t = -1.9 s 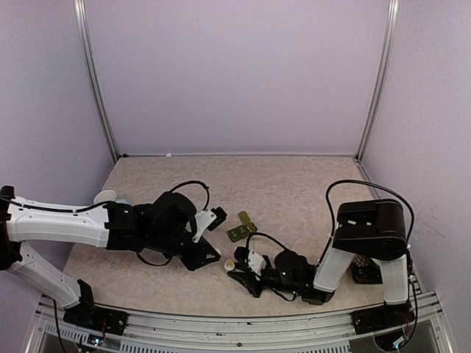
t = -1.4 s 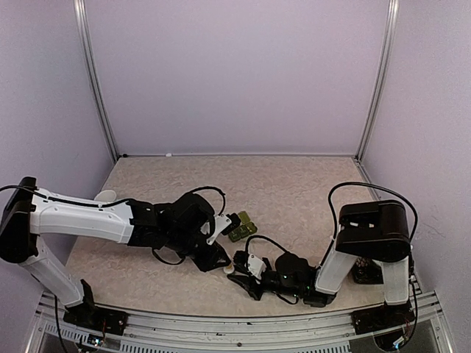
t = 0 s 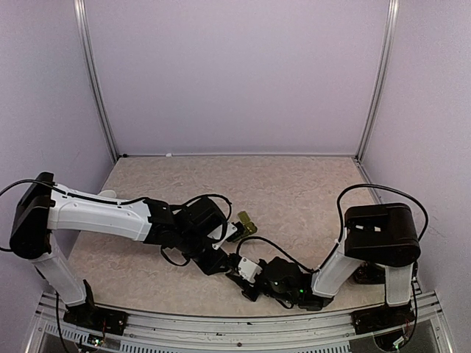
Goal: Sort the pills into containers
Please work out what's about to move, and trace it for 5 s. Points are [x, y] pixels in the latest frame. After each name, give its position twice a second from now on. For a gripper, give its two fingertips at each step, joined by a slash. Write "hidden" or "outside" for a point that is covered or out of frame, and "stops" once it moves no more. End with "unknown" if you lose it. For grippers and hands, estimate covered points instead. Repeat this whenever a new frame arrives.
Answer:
robot's left gripper: [222, 264]/[227, 269] [216, 266]/[221, 271] [217, 266]/[222, 271] [219, 267]/[224, 272] [225, 271]/[230, 276] [228, 277]/[231, 282] [231, 273]/[235, 279] [238, 273]/[241, 280] stops
robot's right gripper: [227, 276]/[232, 268] [226, 277]/[230, 270] [227, 277]/[232, 269] [227, 281]/[232, 273] [234, 283]/[238, 275] [223, 280]/[228, 269] [245, 298]/[252, 279] [248, 292]/[257, 269] [246, 294]/[253, 272] [243, 287]/[249, 271] [243, 285]/[246, 277]

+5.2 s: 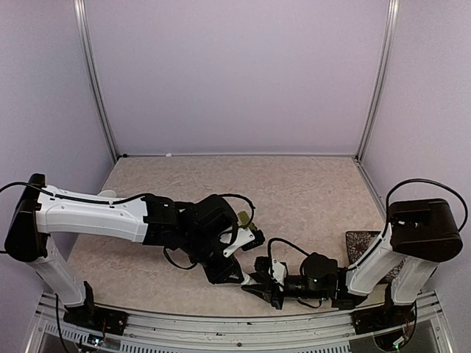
small white pill bottle: [250, 281] [250, 283] hidden [255, 282] [254, 286] [250, 300] [251, 309] [250, 293] [250, 277] stops
white bottle cap: [245, 278] hidden hidden [248, 278] [247, 282] [244, 297] [244, 305] [244, 288] [244, 271] hidden hidden
robot's left gripper: [238, 275]/[241, 281] [242, 278]/[245, 284] [243, 279]/[246, 284] [243, 281]/[245, 288] [245, 279]/[245, 288] [242, 294]/[240, 304] [243, 302]/[239, 314] [252, 282]/[239, 326] [234, 250]/[234, 299] [242, 265]/[239, 313] [243, 267]/[240, 315]
robot's right gripper: [243, 286]/[245, 279] [248, 288]/[251, 279] [251, 285]/[255, 276] [250, 290]/[253, 281] [249, 293]/[252, 283] [246, 307]/[247, 297] [247, 316]/[247, 307] [243, 301]/[243, 293] [246, 284]/[246, 276] [245, 280]/[247, 271] [242, 283]/[243, 275]

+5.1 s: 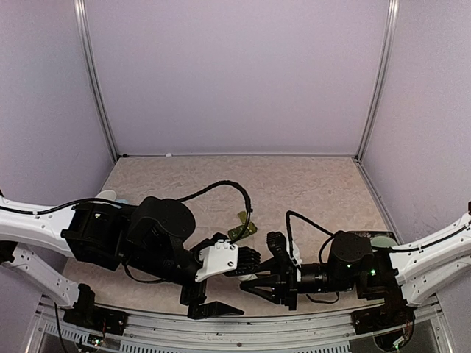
small white pill bottle: [247, 276] [245, 279] [244, 276] [262, 255] [263, 245] [258, 246] [253, 247] [244, 252] [241, 250] [250, 238] [244, 245]
white bottle cap: hidden hidden hidden [258, 249] [261, 238] [255, 239] [250, 239] [240, 246] [237, 244] [248, 231] [240, 238]
robot's left gripper: [245, 266]/[241, 315] [249, 269]/[243, 319] [254, 264]/[249, 315] [243, 226]/[245, 267] [261, 235]/[265, 271] [260, 230]/[266, 267] [261, 230]/[267, 266] [268, 234]/[274, 272] [272, 235]/[278, 275] [251, 223]/[257, 261] [253, 230]/[260, 267]
robot's right gripper: [241, 283]/[243, 274] [240, 286]/[241, 277] [238, 284]/[239, 275] [258, 260]/[260, 251] [256, 254]/[259, 245] [252, 255]/[255, 247] [247, 254]/[251, 246] [237, 261]/[240, 252] [232, 264]/[234, 255] [246, 245]/[249, 237] [238, 253]/[242, 244]

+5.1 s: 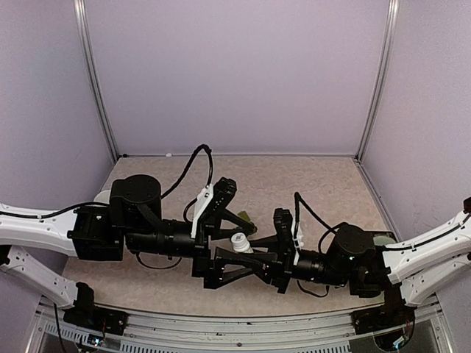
small white pill bottle: [243, 246] [233, 254] [243, 237] [248, 235] [241, 239] [233, 244] [236, 240] [243, 233] [244, 234] [244, 234] [240, 230]
white bottle cap: [238, 239] [228, 248] [239, 231] [245, 228] [237, 233] [229, 238] [231, 233] [239, 226] [240, 227] [240, 227] [235, 221]
robot's left gripper: [254, 231]/[261, 268] [263, 236]/[271, 274] [242, 210]/[249, 247] [243, 223]/[252, 258] [246, 227]/[254, 261] [257, 232]/[264, 269] [238, 212]/[254, 242] [234, 223]/[248, 240] [238, 228]/[248, 240] [241, 231]/[247, 238] [236, 221]/[242, 227]
robot's right gripper: [236, 254]/[240, 246] [227, 262]/[230, 254] [236, 248]/[239, 240] [242, 245]/[245, 237] [232, 252]/[235, 244] [226, 255]/[229, 247] [233, 245]/[237, 237] [237, 243]/[241, 235] [237, 244]/[241, 236] [237, 245]/[242, 236] [238, 253]/[251, 229]

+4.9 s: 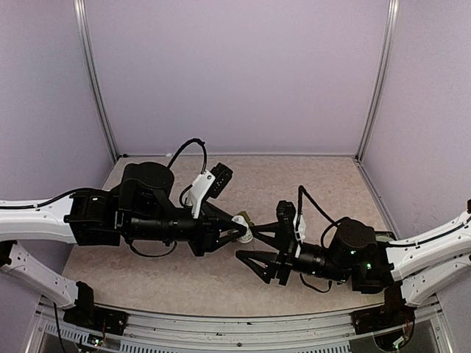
robot's left gripper: [238, 223]/[244, 230] [193, 221]/[201, 224] [180, 217]/[187, 219] [171, 208]/[178, 209] [158, 197]/[185, 201] [199, 208]/[225, 219] [212, 227]/[235, 241] [212, 226]/[236, 239] [209, 221]/[234, 233] [209, 218]/[234, 229] [213, 219]/[236, 229]
robot's right gripper: [237, 252]/[249, 230] [260, 253]/[274, 230] [264, 252]/[278, 231] [269, 252]/[283, 231] [266, 250]/[284, 230] [264, 191]/[281, 186] [242, 200]/[251, 196] [241, 212]/[248, 209] [242, 219]/[247, 216] stops

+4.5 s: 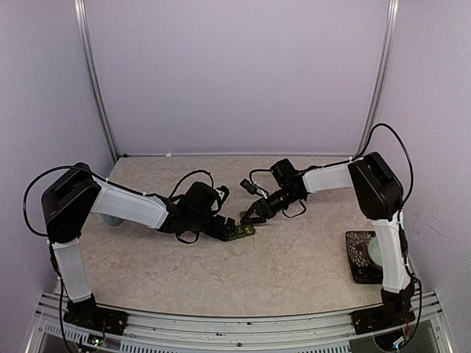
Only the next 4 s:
robot's left gripper: [210, 218]/[234, 229] [213, 219]/[237, 229] [216, 218]/[238, 227] [216, 218]/[238, 227] [216, 218]/[238, 227] [216, 218]/[238, 227] [212, 215]/[236, 226] [202, 199]/[228, 211] [138, 182]/[167, 187]
robot's right gripper: [243, 222]/[247, 219] [243, 222]/[247, 219] [245, 222]/[248, 219] [250, 228]/[253, 226] [249, 230]/[252, 228] [247, 231]/[250, 230] [246, 219]/[249, 218] [256, 237]/[268, 222] [332, 188]/[357, 182]

